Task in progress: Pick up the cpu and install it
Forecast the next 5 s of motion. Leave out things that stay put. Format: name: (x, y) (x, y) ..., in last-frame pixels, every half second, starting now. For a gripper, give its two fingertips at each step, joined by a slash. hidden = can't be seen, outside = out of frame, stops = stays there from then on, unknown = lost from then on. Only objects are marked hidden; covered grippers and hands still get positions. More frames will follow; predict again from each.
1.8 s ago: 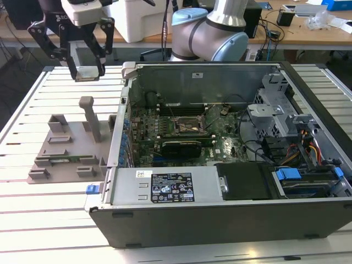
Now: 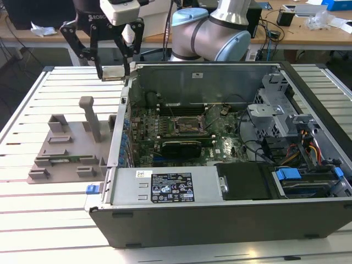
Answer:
silver CPU chip: (113, 73) (124, 74) (144, 77) (158, 86) (161, 88) (164, 89) (167, 90) (171, 91) (173, 92) (176, 93) (179, 94)
gripper: (128, 75)/(105, 76) (135, 75)/(113, 76) (157, 79)/(136, 80) (168, 87)/(148, 88) (171, 89)/(151, 90) (174, 90)/(154, 92) (177, 92)/(158, 93) (180, 93)/(161, 94) (182, 93)/(163, 95) (185, 95)/(166, 96) (188, 95)/(169, 97)

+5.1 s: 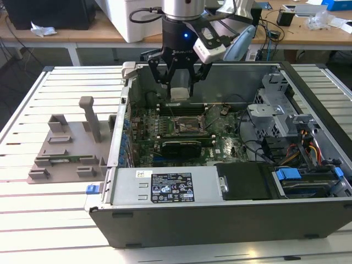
silver CPU chip: (180, 94) (185, 96) (187, 97) (189, 99) (191, 100) (192, 101) (193, 101) (193, 102) stops
gripper: (189, 95)/(170, 97) (193, 97)/(175, 99) (196, 99)/(178, 100) (197, 100)/(179, 102) (199, 101)/(181, 103) (200, 102)/(182, 103) (201, 103)/(184, 104) stops

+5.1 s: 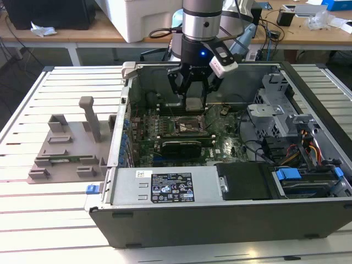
gripper: (201, 105)/(185, 106) (201, 105)/(184, 105) (201, 106)/(183, 104) (200, 106)/(183, 104) (200, 107)/(183, 103) (199, 107)/(183, 103) (199, 108)/(183, 103) (198, 108)/(183, 102) stops

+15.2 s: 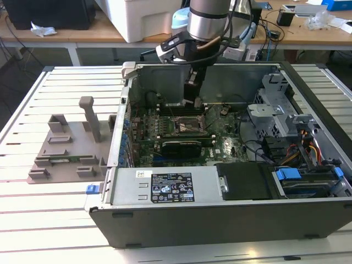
silver CPU chip: (192, 102) (191, 102) (191, 103) (191, 103) (191, 104) (191, 104) (191, 105) (191, 107) (191, 108) (191, 109) (191, 111)
gripper: (189, 108)/(194, 99) (191, 109)/(193, 99) (192, 110)/(192, 99) (193, 110)/(192, 99) (194, 110)/(191, 100) (194, 111)/(191, 100) (194, 112)/(191, 102) (194, 114)/(191, 103) (194, 115)/(191, 105) stops

